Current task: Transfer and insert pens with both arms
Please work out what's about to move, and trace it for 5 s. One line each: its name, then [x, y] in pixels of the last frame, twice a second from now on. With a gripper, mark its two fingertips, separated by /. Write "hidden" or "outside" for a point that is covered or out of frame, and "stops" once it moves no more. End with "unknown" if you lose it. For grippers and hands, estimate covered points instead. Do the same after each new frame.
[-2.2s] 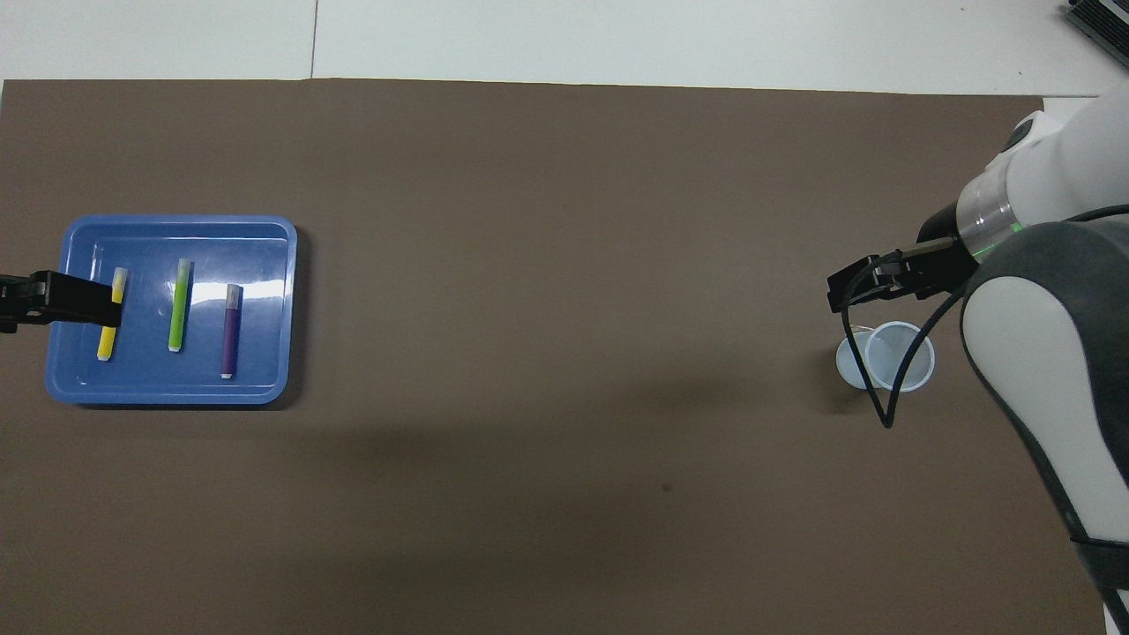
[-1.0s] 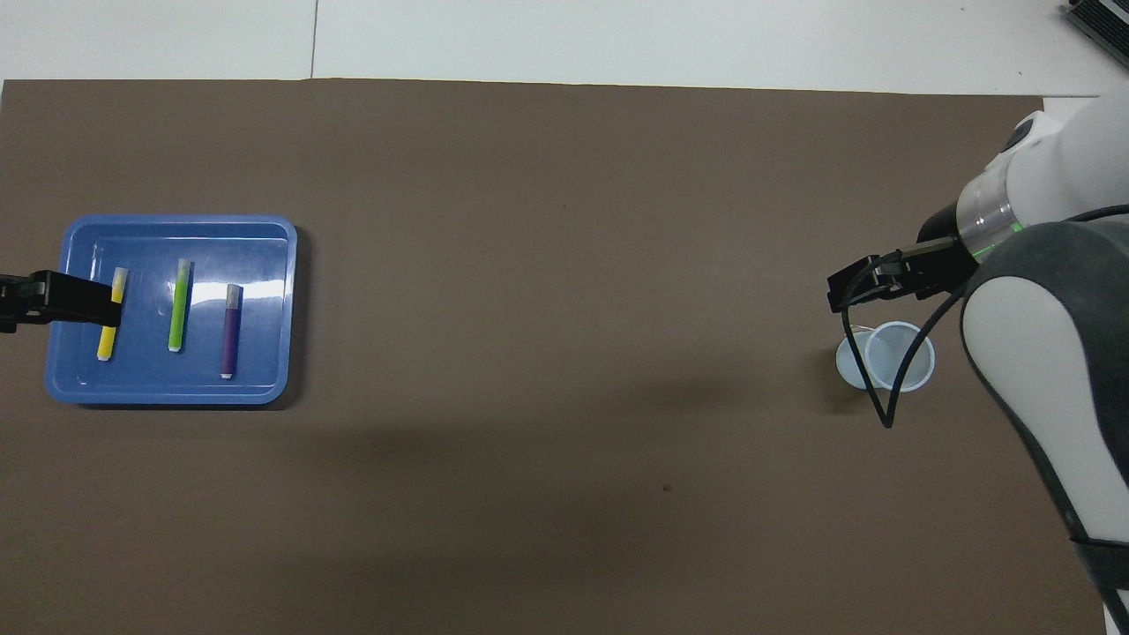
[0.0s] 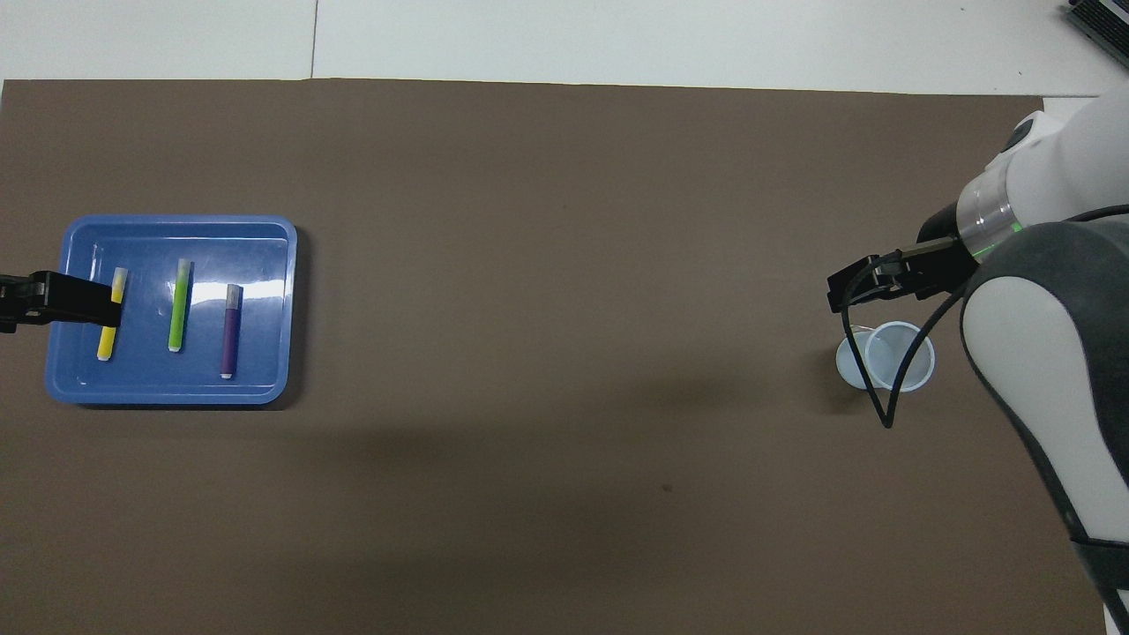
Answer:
robot's left gripper: [103, 313]/[4, 319] [100, 313]/[1, 320] [116, 319]/[20, 326] [143, 323]/[53, 329] [170, 325]/[86, 330] [193, 313]/[116, 315] [219, 300]/[148, 301] [236, 299]/[170, 298] [246, 302]/[189, 302] [249, 309]/[208, 309] [242, 308]/[216, 307]
robot's right gripper: [916, 289]/[837, 301] [916, 289]/[837, 301] [916, 289]/[837, 301] [916, 289]/[837, 301] [926, 288]/[847, 299] [929, 288]/[850, 298] [936, 284]/[857, 293] [890, 273]/[813, 279] [806, 266]/[735, 261] [714, 273]/[645, 255] [646, 294]/[576, 273]

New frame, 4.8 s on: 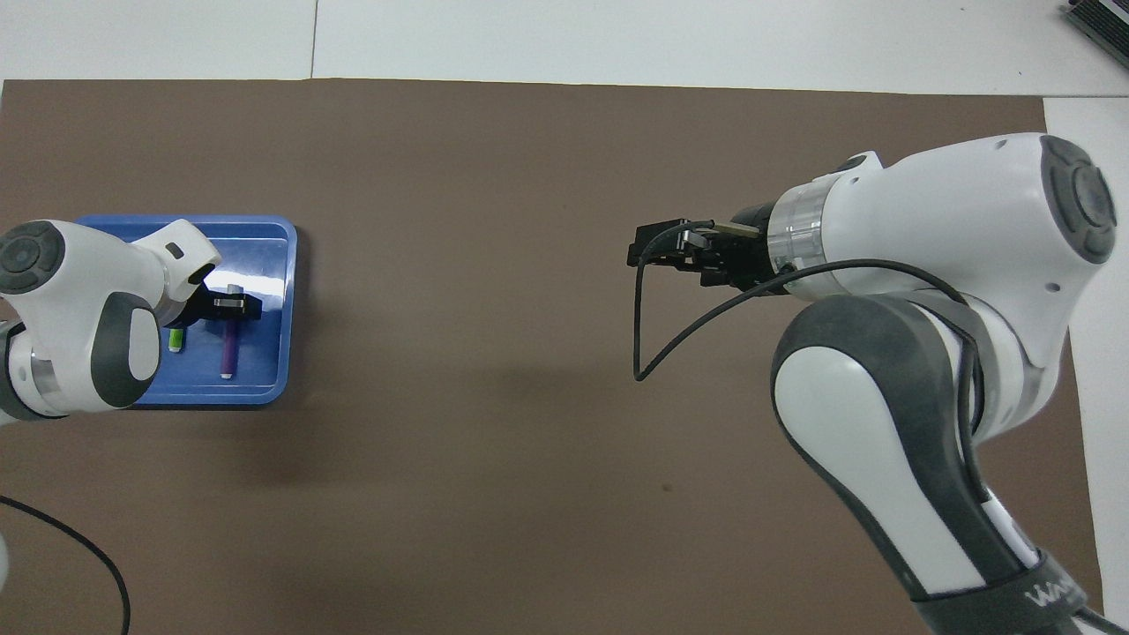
purple pen: [229, 330] [229, 330] [225, 328] [233, 313] [251, 293] [293, 280] [339, 280] [373, 284] [398, 296] [409, 302] [414, 303]
robot's left gripper: [242, 308]/[215, 308] [240, 306]/[215, 306] [233, 303]/[222, 303] [234, 293]/[223, 295] [232, 259]/[222, 265] [277, 256]/[269, 268] [347, 256]/[343, 271] [368, 276]/[366, 291] [391, 287]/[389, 302] [410, 295]/[408, 310] [410, 295]/[408, 310]
robot's right gripper: [671, 284]/[602, 264] [617, 298]/[546, 278] [606, 297]/[537, 277] [610, 298]/[542, 277] [607, 292]/[541, 264] [566, 285]/[503, 250] [495, 323]/[425, 289] [464, 333]/[390, 303] [458, 309]/[391, 279] [452, 288]/[399, 264] [450, 296]/[398, 272]

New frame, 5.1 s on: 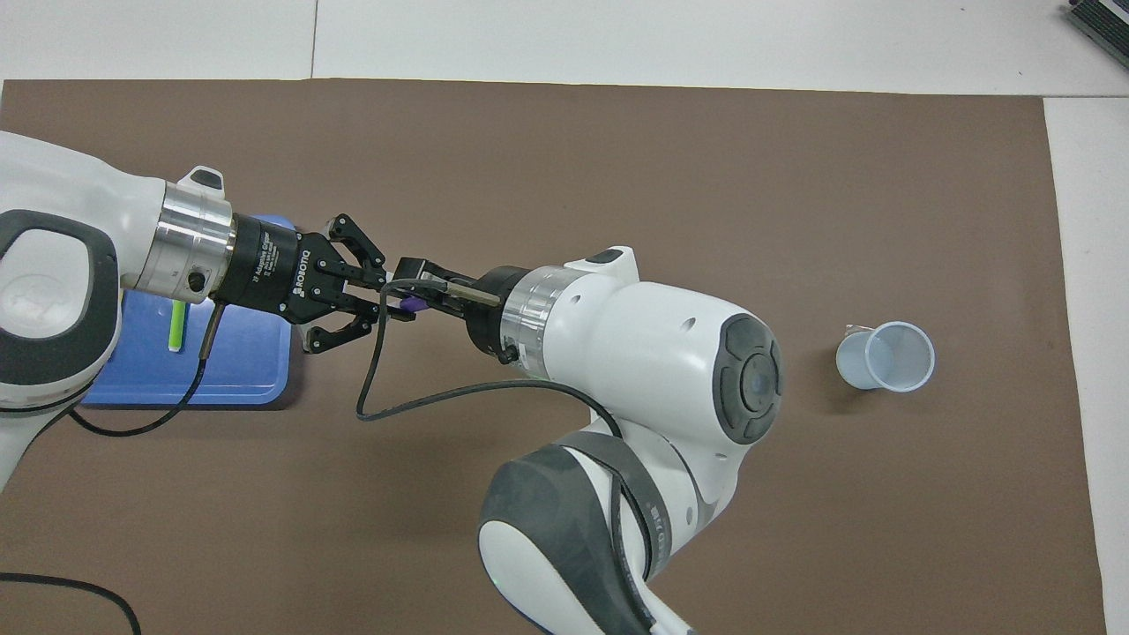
purple pen: [415, 303] [415, 303] [416, 303] [474, 304] [590, 302] [794, 306] [924, 348] [903, 351] [893, 348] stops
robot's left gripper: [410, 295]/[408, 310] [410, 295]/[408, 310] [410, 295]/[408, 310] [409, 268]/[399, 330] [404, 275]/[386, 335] [354, 317]/[319, 347] [219, 323]/[176, 330] [142, 317]/[99, 316] [161, 300]/[120, 298] [177, 289]/[144, 287] [188, 286]/[156, 284]
robot's right gripper: [448, 298]/[400, 277] [433, 293]/[414, 285] [432, 292]/[418, 286] [448, 296]/[433, 291] [598, 288]/[583, 289] [837, 291]/[824, 299] [909, 315]/[897, 324] [909, 339]/[891, 352] [971, 307]/[904, 346] [1015, 306]/[928, 344] [977, 303]/[888, 334]

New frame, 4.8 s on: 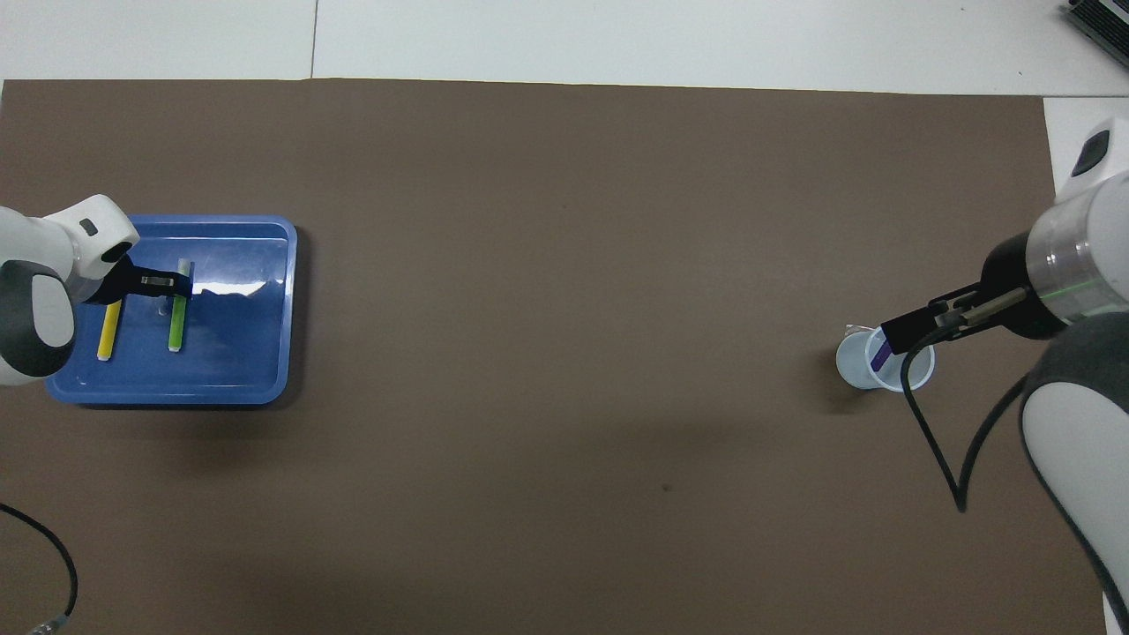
green pen: [178, 305] [173, 305] [174, 305] [230, 279] [278, 259] [334, 246] [410, 284] [464, 305] stops
robot's left gripper: [184, 286]/[152, 284] [178, 284]/[167, 283] [174, 284]/[163, 285] [207, 260]/[197, 266] [283, 238]/[278, 251] [328, 236]/[327, 251] [411, 282]/[410, 297] [465, 297]/[465, 312] stops
robot's right gripper: [982, 304]/[893, 336] [989, 293]/[899, 320] [1014, 301]/[924, 324] [1030, 289]/[939, 309] [985, 286]/[895, 312] [890, 293]/[813, 308] [711, 304]/[628, 281] [561, 316]/[485, 300] [548, 295]/[489, 286] [521, 296]/[482, 291] [520, 293]/[484, 287]

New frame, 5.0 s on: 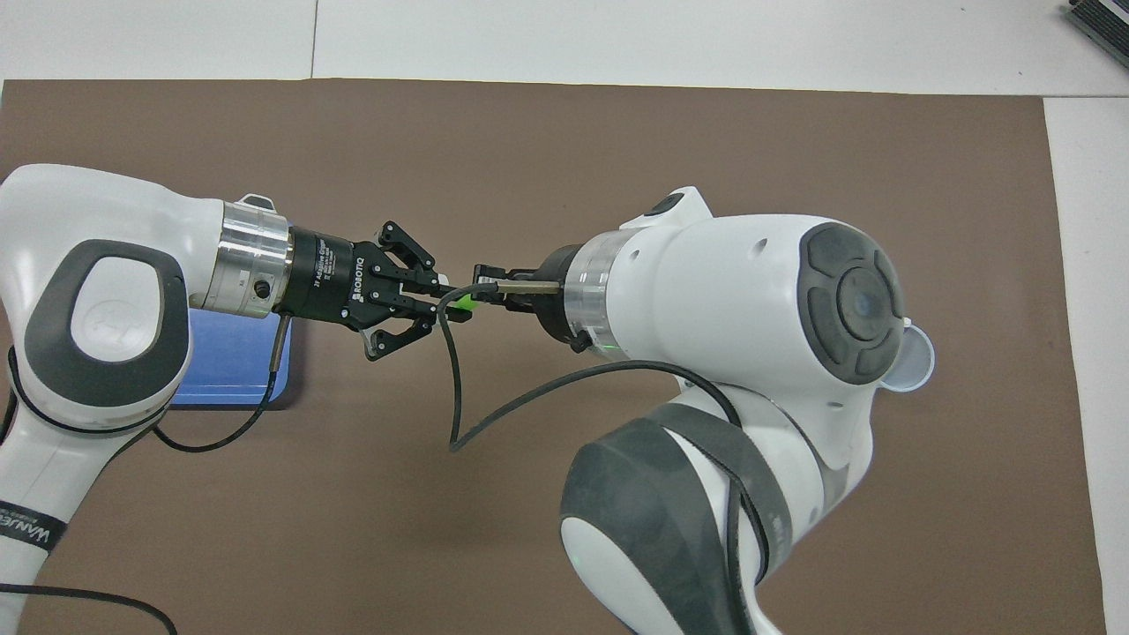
green pen: [466, 305] [469, 305] [508, 301] [684, 301] [845, 311] [889, 338] [884, 343] [886, 344] hidden hidden hidden
robot's left gripper: [465, 293]/[464, 308] [469, 294]/[469, 309] [470, 283]/[470, 317] [448, 243]/[448, 328] [361, 269]/[340, 344] [225, 314]/[174, 356] [119, 333]/[49, 337] [124, 325]/[58, 316] [133, 304]/[71, 295] [137, 301]/[87, 294] [120, 296]/[104, 294]
robot's right gripper: [521, 293]/[483, 287] [505, 290]/[490, 288] [557, 281]/[543, 280] [721, 288]/[708, 292] [892, 296]/[880, 304] [907, 322]/[897, 329] [924, 315]/[888, 341] [812, 300]/[743, 324] [693, 303]/[615, 303] [654, 309]/[577, 297] [655, 309]/[578, 296]

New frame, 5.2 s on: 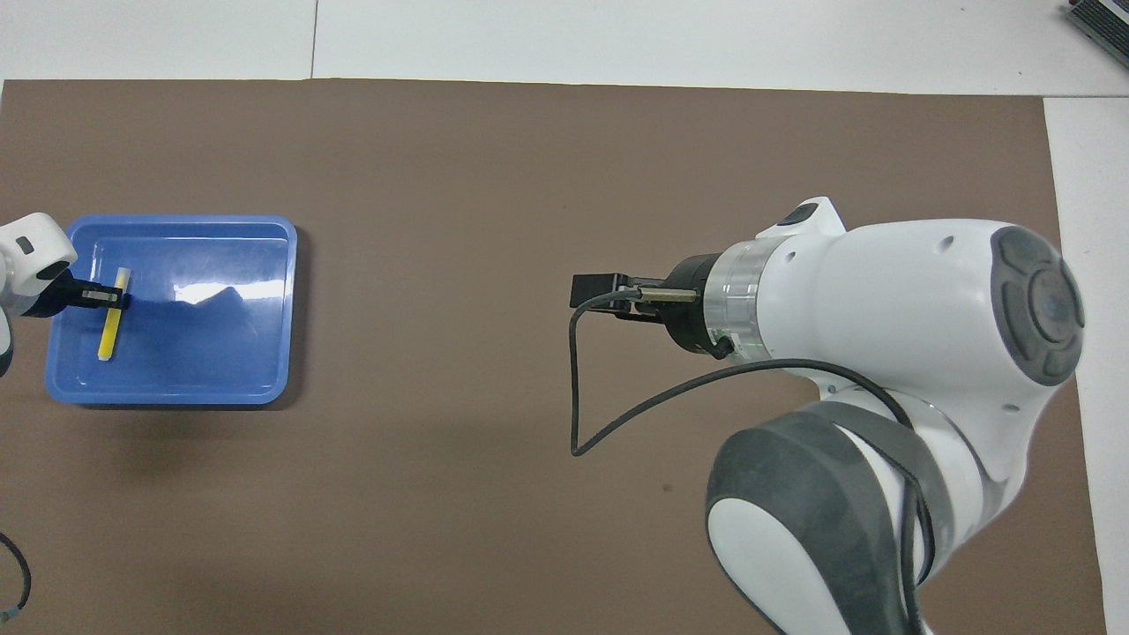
yellow pen: [115, 314] [131, 301] [210, 282] [305, 275] [365, 281] [405, 288] [430, 295] [432, 298] [432, 298] [436, 296] [459, 307]
robot's left gripper: [117, 296]/[107, 295] [131, 285]/[121, 286] [197, 259]/[187, 265] [301, 259]/[295, 272] [366, 275]/[363, 290] [406, 300]/[404, 315] [421, 299]/[420, 313] [422, 299]/[421, 313] [422, 296]/[421, 310] [424, 295]/[424, 312] [417, 260]/[412, 344]
robot's right gripper: [655, 309]/[578, 296] [641, 313]/[564, 294] [610, 312]/[532, 286] [544, 305]/[472, 273] [510, 317]/[431, 299] [495, 305]/[413, 302] [486, 296]/[413, 294] [477, 288]/[414, 286] [459, 282]/[434, 281] [455, 281]/[439, 280] [481, 288]/[466, 289]

